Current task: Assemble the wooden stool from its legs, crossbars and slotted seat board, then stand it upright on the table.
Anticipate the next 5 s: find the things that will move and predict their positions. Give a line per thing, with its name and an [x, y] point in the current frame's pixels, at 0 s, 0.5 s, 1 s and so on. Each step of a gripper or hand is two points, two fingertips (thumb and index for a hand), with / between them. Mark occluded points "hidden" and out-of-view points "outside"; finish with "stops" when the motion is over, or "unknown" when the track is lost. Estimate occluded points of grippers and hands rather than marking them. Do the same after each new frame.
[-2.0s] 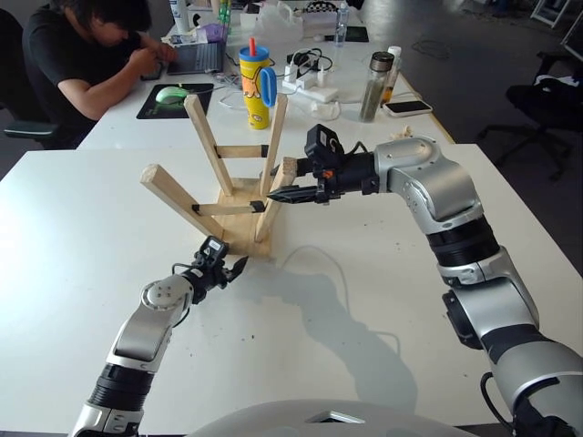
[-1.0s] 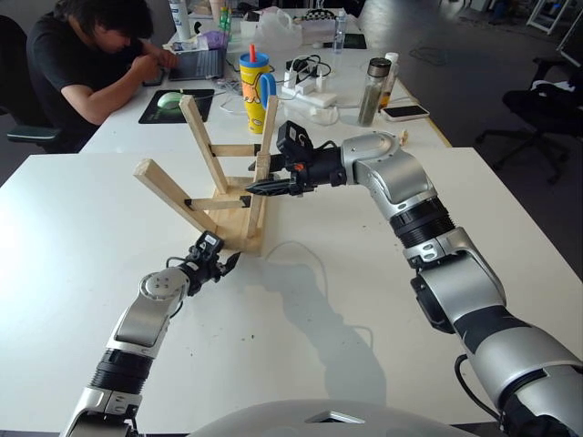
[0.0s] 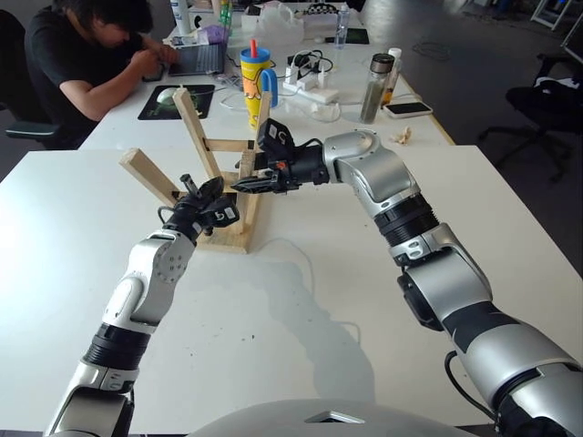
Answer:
wooden stool: [210, 179] [209, 178] [209, 177] [209, 172] [213, 168] [220, 167] [232, 166] [249, 179] [255, 203] stops
left gripper: [220, 177]/[223, 183] [179, 87]/[189, 87] [194, 157]/[199, 161] [74, 67]/[83, 67] [80, 136]/[89, 136] [152, 188]/[158, 190] [205, 222]/[208, 224] [219, 236]/[221, 239] [224, 253]/[226, 257] [236, 254]/[238, 256] [247, 254]/[250, 256]
right gripper: [230, 187]/[235, 166] [227, 186]/[232, 165] [227, 186]/[233, 164] [228, 180]/[235, 156] [246, 173]/[259, 144] [272, 205]/[276, 191] [287, 226]/[287, 222] [287, 249]/[292, 239] [292, 247]/[302, 228] [302, 166]/[311, 154] [312, 85]/[319, 80]
human hand on the left: [156, 58]/[159, 63] [155, 56]/[159, 61] [156, 55]/[160, 60] [154, 46]/[157, 51] [156, 43]/[160, 48] [157, 43]/[161, 49] [160, 43]/[164, 48] [161, 43]/[165, 49] [158, 46]/[161, 51] stops
human hand on the right: [169, 59]/[177, 61] [168, 57]/[176, 59] [169, 56]/[177, 57] [167, 48]/[175, 50] [170, 46]/[178, 47] [171, 46]/[179, 48] [174, 46]/[182, 48] [174, 46]/[182, 48] [170, 47]/[178, 49] stops

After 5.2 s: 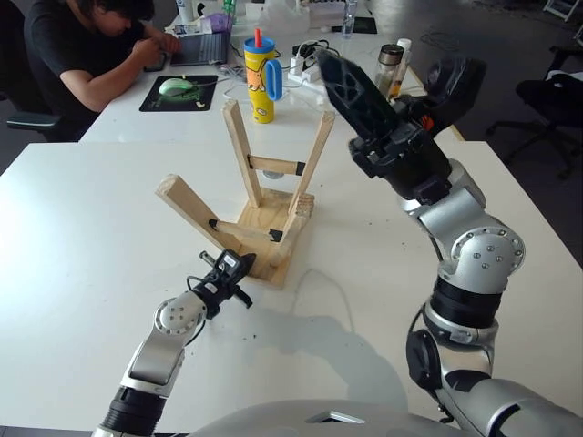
wooden stool: [255, 205] [259, 204] [264, 204] [270, 203] [271, 203] [271, 201] [271, 186] [276, 178] [281, 171] [282, 165] [280, 157]
left gripper: [251, 254]/[255, 256] [255, 249]/[258, 251] [256, 244]/[260, 246] [254, 239]/[258, 242] [257, 237]/[261, 240] [257, 234]/[261, 237] [252, 243]/[256, 246] [231, 212]/[236, 213] [206, 171]/[211, 170] [207, 153]/[212, 153] [230, 182]/[235, 183]
right gripper: [316, 53]/[322, 50] [272, 103]/[278, 100] [259, 164]/[264, 161] [291, 239]/[294, 237] [313, 263]/[316, 259] [261, 311]/[264, 308] [272, 274]/[275, 271] [316, 231]/[319, 228] [368, 186]/[372, 185] [379, 151]/[383, 150] [317, 169]/[321, 166]
human hand on the left: [158, 46]/[161, 52] [161, 56]/[165, 62] [155, 58]/[159, 61] [134, 47]/[140, 45] [129, 45]/[137, 41] [126, 47]/[134, 42] [130, 47]/[137, 44] [129, 44]/[135, 41] [126, 40]/[132, 37] stops
human hand on the right: [169, 48]/[177, 50] [172, 58]/[180, 60] [173, 63]/[181, 65] [170, 63]/[179, 65] [174, 63]/[182, 65] [172, 64]/[180, 66] [172, 60]/[180, 62] [171, 55]/[179, 57] [168, 50]/[177, 52] stops

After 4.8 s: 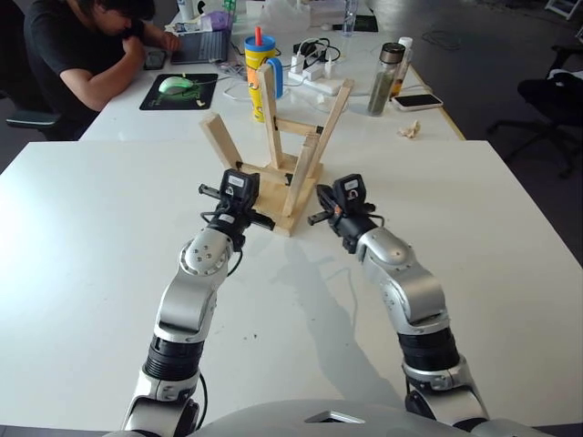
wooden stool: [280, 157] [280, 157] [268, 173] [262, 183] [263, 183] [261, 184] [250, 192] [276, 198] [276, 200] [277, 202] [276, 205]
left gripper: [248, 181]/[252, 183] [204, 183]/[209, 182] [207, 214]/[211, 215] [211, 235]/[214, 238] [213, 242]/[216, 245] [218, 249]/[220, 251] [199, 243]/[201, 246] [218, 253]/[220, 256] [216, 259]/[218, 262] [214, 265]/[216, 269] [209, 271]/[210, 277]
right gripper: [316, 188]/[320, 185] [319, 140]/[322, 137] [267, 173]/[270, 170] [255, 197]/[258, 194] [304, 208]/[306, 205] [325, 219]/[327, 216] [315, 244]/[317, 241] [336, 254]/[338, 250] [342, 254]/[344, 250] [348, 253]/[350, 249] [353, 257]/[356, 252]

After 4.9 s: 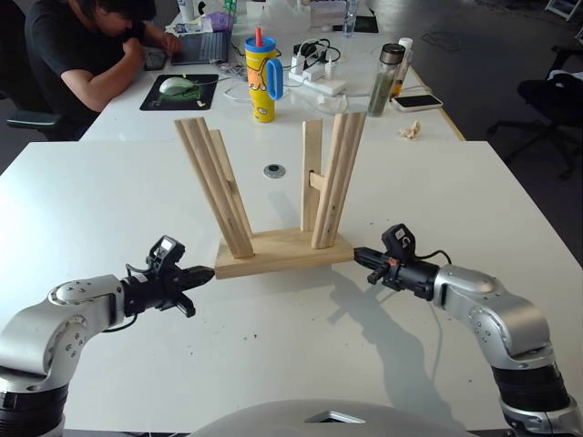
wooden stool: [277, 204] [272, 210] [271, 213] [271, 213] [271, 212] [273, 212] [278, 196] [283, 171] [283, 165] [281, 160] [275, 149]
left gripper: [213, 269]/[214, 274] [192, 279]/[196, 288] [179, 265]/[184, 289] [199, 253]/[203, 285] [211, 243]/[216, 267] [203, 233]/[207, 246] [199, 199]/[203, 200] [180, 164]/[185, 157] [175, 187]/[179, 183] [239, 216]/[241, 216] [277, 227]/[278, 230]
right gripper: [353, 253]/[354, 249] [357, 275]/[360, 267] [361, 272]/[366, 253] [343, 264]/[349, 229] [330, 251]/[339, 224] [343, 230]/[351, 212] [343, 192]/[352, 187] [348, 146]/[357, 156] [365, 152]/[370, 165] [342, 198]/[345, 203] [319, 222]/[321, 219]

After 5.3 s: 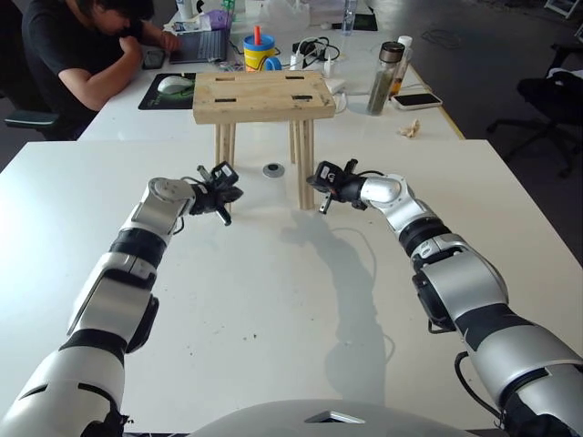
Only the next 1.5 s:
wooden stool: [264, 128] [248, 115] [243, 117] [243, 117]
left gripper: [240, 191]/[242, 194] [210, 153]/[213, 156] [246, 162]/[250, 161] [275, 159]/[279, 158]
right gripper: [307, 181]/[309, 178] [300, 158]/[303, 156] [342, 166]/[345, 164] [334, 169]/[338, 168]
human hand on the left: [123, 40]/[130, 36] [127, 41]/[134, 38] [136, 44]/[142, 42] [175, 55]/[180, 59]

